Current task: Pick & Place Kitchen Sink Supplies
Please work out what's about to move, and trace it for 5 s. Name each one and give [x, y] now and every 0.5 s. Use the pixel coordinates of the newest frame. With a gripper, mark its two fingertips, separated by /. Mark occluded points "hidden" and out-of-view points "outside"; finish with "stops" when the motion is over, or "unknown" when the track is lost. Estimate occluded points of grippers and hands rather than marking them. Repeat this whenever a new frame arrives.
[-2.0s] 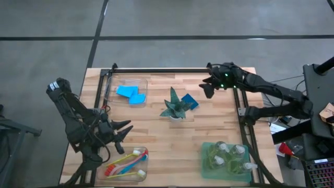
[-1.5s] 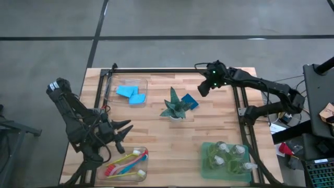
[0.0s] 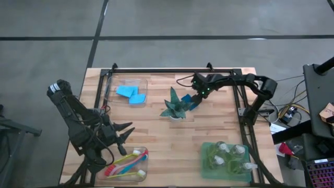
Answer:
blue scouring sponge: [189, 102] [189, 102] [189, 102] [191, 99] [192, 93] [195, 80] [186, 78] [173, 92] [162, 106] [160, 109] [160, 110]
robot's left gripper: [132, 124]/[135, 128] [132, 124]/[135, 128] [133, 124]/[135, 128] [133, 124]/[135, 128] [133, 124]/[135, 128] [134, 121]/[136, 126] [136, 108]/[143, 115] [140, 104]/[147, 111] [151, 113]/[156, 121] [154, 111]/[159, 120] [158, 112]/[160, 116]
robot's right gripper: [195, 101]/[199, 98] [193, 101]/[196, 98] [193, 103]/[196, 100] [194, 101]/[194, 101] [197, 94]/[197, 94] [201, 82]/[201, 82] [193, 78]/[193, 78] [178, 93]/[178, 93] [167, 105]/[167, 105] [165, 108]/[165, 108] [165, 109]/[165, 109]

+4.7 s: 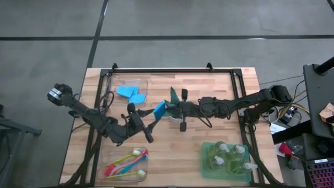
blue scouring sponge: [160, 110] [161, 110] [155, 104] [139, 90] [133, 84] [134, 94] [135, 95] hidden [135, 95] stops
robot's left gripper: [155, 109]/[161, 117] [159, 113]/[159, 114] [154, 108]/[154, 108] [137, 92]/[138, 92] [130, 87]/[130, 87] [131, 92]/[132, 93] [130, 91]/[134, 96] [152, 103]/[152, 103] [150, 116]/[150, 116] [141, 114]/[141, 114] [134, 115]/[134, 115]
robot's right gripper: [165, 109]/[165, 109] [165, 109]/[165, 109] [166, 114]/[166, 111] [170, 118]/[170, 110] [171, 118]/[171, 111] [172, 118]/[172, 112] [173, 118]/[173, 113] [183, 110]/[183, 110] [198, 113]/[198, 113] [206, 113]/[206, 113] [215, 113]/[215, 113]

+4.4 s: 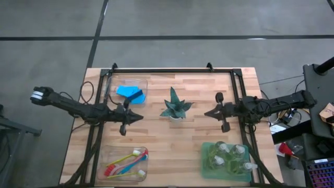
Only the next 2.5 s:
robot's left gripper: [143, 117]/[143, 117] [135, 114]/[135, 114] [135, 117]/[135, 117] stops
robot's right gripper: [204, 114]/[204, 114] [213, 113]/[213, 113] [215, 118]/[215, 117] [213, 119]/[213, 119] stops

